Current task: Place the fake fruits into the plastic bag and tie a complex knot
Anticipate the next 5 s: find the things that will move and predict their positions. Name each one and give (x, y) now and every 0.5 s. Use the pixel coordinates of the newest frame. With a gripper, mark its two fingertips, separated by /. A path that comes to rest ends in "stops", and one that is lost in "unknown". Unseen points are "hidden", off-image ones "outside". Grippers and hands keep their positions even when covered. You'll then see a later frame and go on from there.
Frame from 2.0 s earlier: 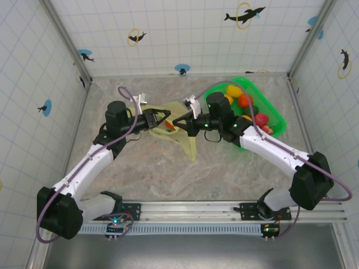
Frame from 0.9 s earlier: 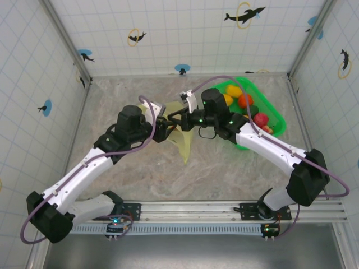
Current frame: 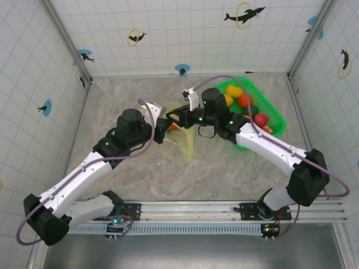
yellow fake mango: (234, 91) (234, 91) hidden hidden hidden hidden (247, 90) (213, 94) (186, 120) (170, 125) (164, 130)
robot's left gripper: (172, 121)/(172, 121) (171, 115)/(171, 115) (176, 113)/(176, 113) (178, 114)/(178, 114) (180, 116)/(180, 116) (179, 116)/(179, 116) (177, 115)/(178, 115) (176, 114)/(176, 114) (174, 113)/(174, 113) (173, 114)/(173, 114) (171, 114)/(171, 114)
robot's right gripper: (167, 115)/(173, 112) (214, 92)/(227, 93) (225, 93)/(244, 91) (227, 89)/(243, 87) (229, 86)/(239, 85) (236, 83)/(242, 83) (245, 82)/(250, 83) (217, 87)/(221, 88) (183, 117)/(186, 116) (171, 120)/(176, 118) (153, 120)/(163, 117)

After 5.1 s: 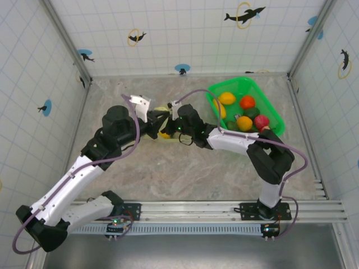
yellow fake lemon: (227, 99) (227, 99) (227, 99) hidden (227, 98) (230, 96) hidden (235, 95) stops
robot's left gripper: (168, 113)/(168, 113) (171, 129)/(171, 129) (174, 133)/(174, 133) (173, 128)/(173, 128) (175, 126)/(175, 126) (175, 126)/(175, 126) (175, 126)/(175, 126) (174, 125)/(174, 125) stops
robot's right gripper: (155, 120)/(165, 117) (172, 117)/(183, 114) (177, 104)/(185, 102) (219, 86)/(228, 93) (226, 87)/(230, 99) (228, 91)/(228, 103) (228, 92)/(228, 100) (236, 84)/(238, 94) (237, 83)/(242, 96) (234, 90)/(238, 99) (231, 89)/(238, 100)

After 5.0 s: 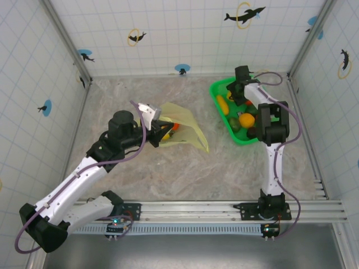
translucent yellow plastic bag: (173, 125) (173, 125) (171, 124) (170, 124) (168, 123) (164, 124) (166, 126) (168, 127) (170, 127) stops
yellow fake lemon: (234, 95) (234, 95) (216, 110) (198, 125) (181, 139) (165, 123) (156, 128) (156, 139) (157, 140) (158, 141) hidden
robot's left gripper: (173, 124)/(173, 124) (172, 124)/(172, 124) (169, 123)/(169, 123) (166, 122)/(166, 122) (164, 123)/(164, 123) (164, 131)/(164, 131) (165, 131)/(165, 131) (164, 129)/(164, 129) (167, 129)/(167, 129) (169, 130)/(170, 130) (172, 134)/(172, 134)
robot's right gripper: (231, 89)/(238, 100) (232, 91)/(237, 100) (227, 81)/(233, 89) (187, 118)/(194, 112) (176, 146)/(184, 138) (163, 130)/(173, 123) (153, 129)/(167, 122) (174, 127)/(174, 127) (205, 109)/(210, 108) (239, 115)/(254, 118) (240, 115)/(255, 118)

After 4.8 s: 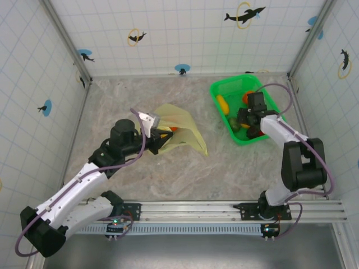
fake orange: (247, 120) (246, 119) (244, 112) (234, 106) (194, 128) (178, 143) (165, 139) (167, 140) (169, 140) stops
robot's left gripper: (172, 133)/(172, 133) (173, 133)/(173, 133) (172, 133)/(172, 133) (167, 130)/(167, 130) (163, 129)/(163, 129) (162, 128)/(162, 128) stops
robot's right gripper: (240, 116)/(255, 119) (240, 116)/(254, 119) (244, 109)/(257, 114) (229, 102)/(242, 104) (183, 130)/(193, 124) (171, 150)/(180, 141) (151, 133)/(162, 126) (148, 134)/(160, 129) (166, 122)/(168, 122) (206, 103)/(211, 103) (231, 93)/(247, 95)

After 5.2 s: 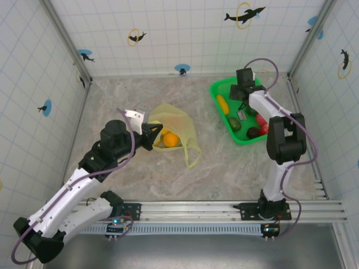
translucent yellow plastic bag: (170, 129) (170, 129) (170, 129) (170, 129) (169, 129) (167, 129) stops
fake orange: (171, 140) (171, 140) (171, 140) (171, 140) (171, 140) (171, 140) hidden (163, 140) (165, 138) stops
red-orange fake tangerine: hidden (250, 98) hidden (235, 82) (192, 128) (171, 145) (160, 132) hidden hidden (165, 118) (166, 119)
robot's left gripper: (162, 126)/(162, 126) (163, 126)/(163, 126) (164, 126)/(164, 126) (161, 125)/(161, 125) (158, 128)/(158, 128) (156, 129)/(156, 129) (156, 135)/(156, 135) (158, 129)/(158, 129) (158, 128)/(158, 128) (154, 126)/(154, 126) (153, 124)/(153, 124)
robot's right gripper: (235, 92)/(252, 94) (241, 97)/(258, 97) (241, 98)/(255, 99) (226, 86)/(241, 85) (185, 134)/(196, 126) (164, 152)/(173, 142) (153, 139)/(164, 132) (130, 133)/(143, 129) (146, 132)/(151, 131) (156, 135)/(159, 134) (176, 121)/(180, 119)

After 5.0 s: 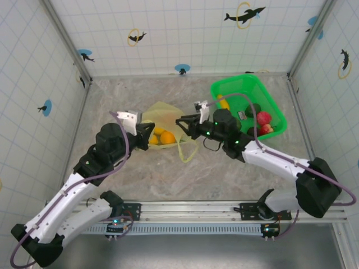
dark green fake avocado: (253, 110) hidden (253, 110) (253, 110) (252, 107) (251, 103) (235, 92) (193, 129) (171, 143) (162, 141) (160, 142)
robot's left gripper: (153, 124)/(153, 124) (161, 125)/(161, 125) (164, 130)/(164, 130) (163, 129)/(163, 129) (162, 129)/(162, 129) (162, 129)/(162, 129) (161, 129)/(161, 129) (160, 129)/(160, 129) (159, 129)/(159, 129) stops
robot's right gripper: (176, 121)/(181, 118) (235, 102)/(245, 106) (252, 97)/(262, 104) (249, 98)/(259, 106) (249, 107)/(259, 114) (244, 102)/(254, 108) (230, 89)/(241, 93) (183, 136)/(191, 130) (167, 154)/(173, 146) (147, 139)/(155, 132) (146, 143)/(156, 135)

